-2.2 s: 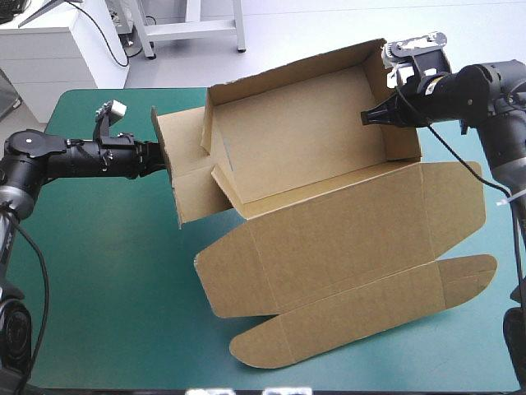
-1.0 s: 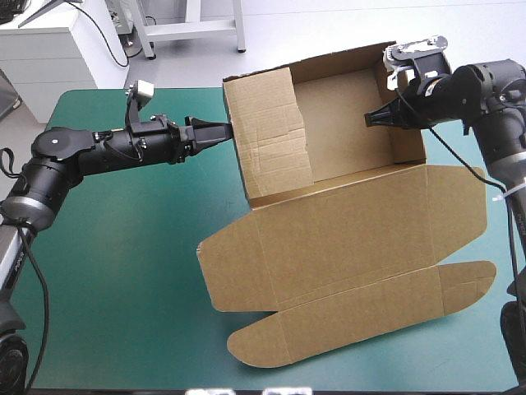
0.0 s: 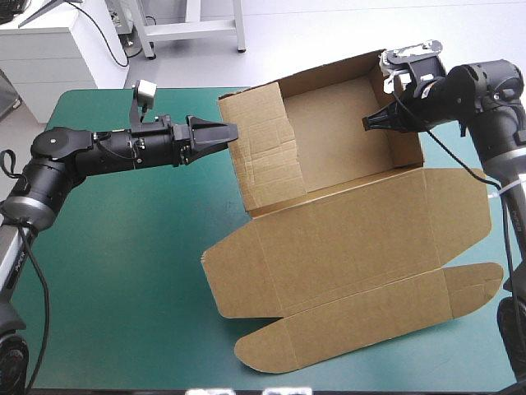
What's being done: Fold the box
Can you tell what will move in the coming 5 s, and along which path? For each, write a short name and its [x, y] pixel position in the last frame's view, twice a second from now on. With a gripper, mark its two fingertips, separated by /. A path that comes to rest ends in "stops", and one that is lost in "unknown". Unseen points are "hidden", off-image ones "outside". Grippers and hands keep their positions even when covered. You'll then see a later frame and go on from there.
brown cardboard box: [344, 213] [348, 205] [341, 201] [340, 200] [341, 200] [344, 201] [345, 199] [336, 209] [321, 229] [305, 248] [303, 254]
left gripper: [238, 129]/[238, 135] [250, 145]/[250, 150] [260, 155]/[262, 158] [253, 140]/[255, 143] [251, 141]/[253, 144] [252, 144]/[255, 147] [240, 149]/[243, 152] [232, 154]/[236, 156] [234, 158]/[239, 159] [236, 161]/[241, 162] [239, 165]/[244, 166]
right gripper: [387, 119]/[393, 118] [388, 109]/[394, 107] [387, 107]/[393, 105] [385, 107]/[391, 106] [377, 108]/[382, 107] [374, 107]/[380, 106] [374, 106]/[380, 105] [374, 120]/[380, 119] [373, 145]/[379, 144] [372, 169]/[378, 169] [374, 176]/[379, 176]

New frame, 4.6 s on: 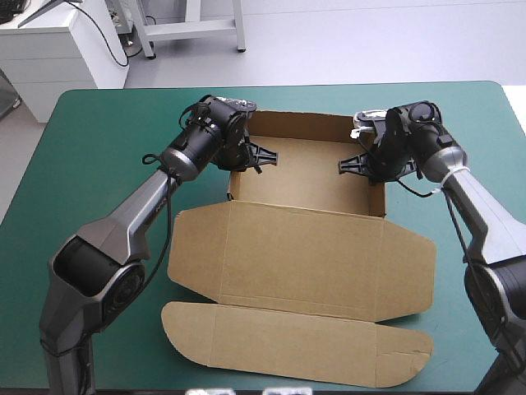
brown cardboard box: [302, 252] [303, 255] [303, 255] [303, 250] [304, 244] [304, 244] [303, 245] [371, 211] [476, 190] [483, 207] [485, 208]
left gripper: [236, 162]/[242, 163] [239, 166]/[245, 167] [235, 169]/[250, 172] [218, 166]/[252, 171] [179, 175]/[213, 177] [119, 234]/[148, 240] [80, 266]/[121, 276] [59, 276]/[104, 289] stops
right gripper: [372, 174]/[378, 174] [374, 177]/[380, 177] [368, 181]/[384, 181] [359, 179]/[396, 178] [360, 166]/[399, 166] [357, 181]/[394, 181] [368, 186]/[375, 186] [428, 142]/[434, 142] outside outside outside

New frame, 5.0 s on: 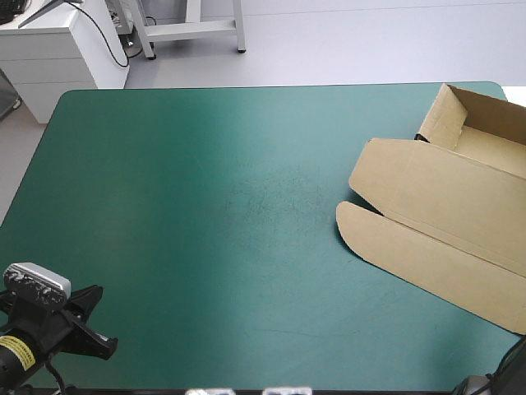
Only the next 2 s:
left gripper: [58, 276]/[102, 288] [58, 276]/[103, 287] [58, 276]/[103, 287] [44, 298]/[96, 299] [41, 312]/[98, 306]
right gripper: outside outside [458, 127]/[503, 127] [451, 228]/[500, 218] [458, 281]/[512, 285]

